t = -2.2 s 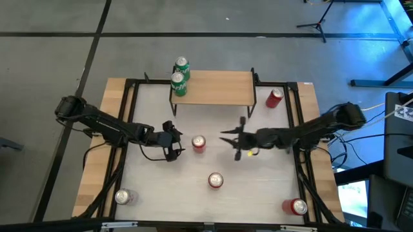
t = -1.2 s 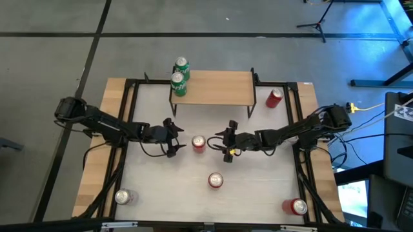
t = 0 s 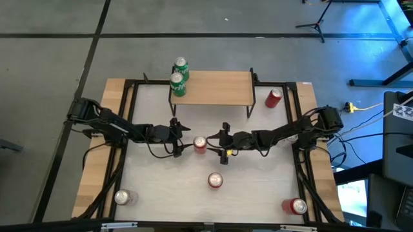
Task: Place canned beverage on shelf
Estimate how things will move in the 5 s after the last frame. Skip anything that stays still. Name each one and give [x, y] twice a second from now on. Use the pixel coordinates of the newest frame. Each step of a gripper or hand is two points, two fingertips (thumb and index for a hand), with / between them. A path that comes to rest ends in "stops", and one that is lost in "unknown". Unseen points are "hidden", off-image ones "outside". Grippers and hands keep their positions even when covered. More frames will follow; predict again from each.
red soda can: [200, 145] [200, 145] [200, 143] [199, 139] [198, 137] stops
robot's left gripper: [192, 130]/[194, 144] [193, 130]/[195, 144] [193, 130]/[195, 144] [193, 130]/[195, 144] [193, 131]/[195, 145] [191, 131]/[193, 145] [193, 135]/[193, 150] [194, 139]/[192, 154] [189, 135]/[189, 150] stops
robot's right gripper: [206, 149]/[207, 139] [207, 149]/[208, 139] [206, 150]/[207, 140] [207, 148]/[208, 139] [207, 147]/[208, 137] [205, 146]/[207, 137] [203, 140]/[206, 131] [209, 132]/[213, 123] [205, 136]/[208, 125] [194, 139]/[197, 124] [194, 139]/[197, 125]

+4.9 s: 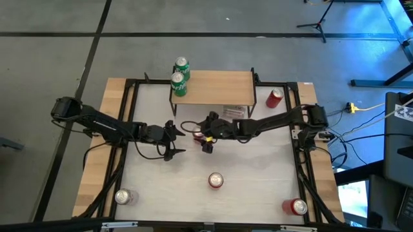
red soda can: [199, 135] [199, 135] [199, 134] [199, 134] [199, 135] [198, 134] [199, 134] [198, 135] [198, 124] [199, 109] [199, 97]
robot's right gripper: [194, 139]/[197, 126] [194, 137]/[198, 124] [195, 134]/[199, 120] [195, 138]/[198, 124] [195, 137]/[198, 124] [194, 139]/[197, 126] [195, 136]/[199, 124] [195, 139]/[199, 126] [195, 135]/[199, 123] [196, 114]/[201, 102] [198, 75]/[205, 64]

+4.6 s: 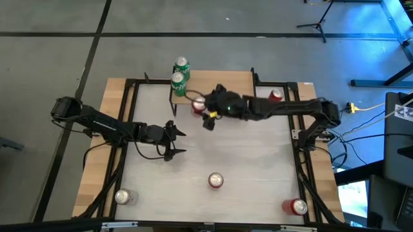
red soda can: [199, 106] [199, 94] [199, 83] [199, 75] [201, 76] [202, 76] [201, 76] stops
human hand: outside outside outside [224, 230]/[222, 219] [227, 230]/[227, 222] [230, 231]/[231, 224] [231, 230]/[232, 224] [231, 230]/[232, 223] [231, 230]/[232, 221] [230, 230]/[231, 222] [229, 230]/[229, 222]
robot's right gripper: [196, 107]/[201, 95] [199, 73]/[206, 63] [196, 75]/[202, 66] [196, 75]/[202, 65] [194, 74]/[202, 63] [196, 69]/[204, 57] [213, 88]/[218, 80] [210, 81]/[213, 76] [208, 75]/[211, 71] [209, 78]/[212, 73] [205, 79]/[208, 74]

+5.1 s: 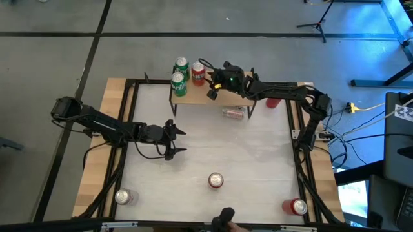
human hand: [228, 230]/[228, 222] [230, 226]/[230, 217] [226, 230]/[228, 225] outside outside [218, 230]/[219, 224] [218, 231]/[220, 226] outside outside outside outside
robot's left gripper: [186, 135]/[187, 149] [186, 135]/[187, 149] [187, 134]/[187, 149] [187, 134]/[187, 149] [187, 134]/[187, 149] [187, 135]/[187, 149] [187, 135]/[187, 149] [187, 136]/[187, 150] [189, 136]/[188, 151] [189, 140]/[188, 155] [190, 157]/[187, 172]
robot's right gripper: [205, 77]/[208, 73] [206, 72]/[209, 67] [206, 75]/[209, 71] [197, 90]/[199, 85] [195, 87]/[197, 82] [196, 84]/[198, 78] [197, 83]/[199, 77] [206, 106]/[207, 100] [219, 142]/[219, 135] [211, 173]/[208, 153] [218, 190]/[215, 173]

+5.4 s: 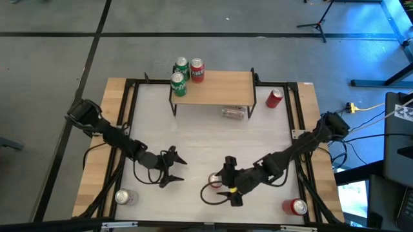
red soda can: [216, 181] [216, 181] [216, 181] [216, 182] [215, 182] [214, 182] [206, 159] [199, 153] stops
robot's right gripper: [216, 192]/[215, 176] [215, 191]/[214, 171] [213, 189]/[214, 171] [213, 190]/[214, 172] [213, 191]/[214, 174] [212, 188]/[212, 174] [203, 164]/[204, 151] [198, 158]/[197, 146] [198, 160]/[197, 144] [199, 159]/[198, 143] [217, 165]/[216, 147]

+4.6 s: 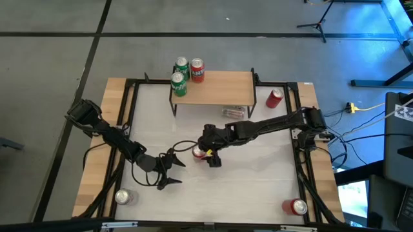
robot's left gripper: [186, 167]/[183, 182] [189, 164]/[186, 179] [192, 160]/[190, 176] [198, 156]/[194, 173] [201, 141]/[198, 159] [203, 143]/[198, 160] [202, 145]/[199, 161] [199, 140]/[203, 151] [198, 137]/[205, 147] [200, 141]/[204, 153] [202, 144]/[199, 158]
robot's right gripper: [201, 159]/[200, 143] [220, 167]/[220, 149] [230, 167]/[237, 151] [226, 160]/[233, 145] [222, 154]/[230, 139] stops

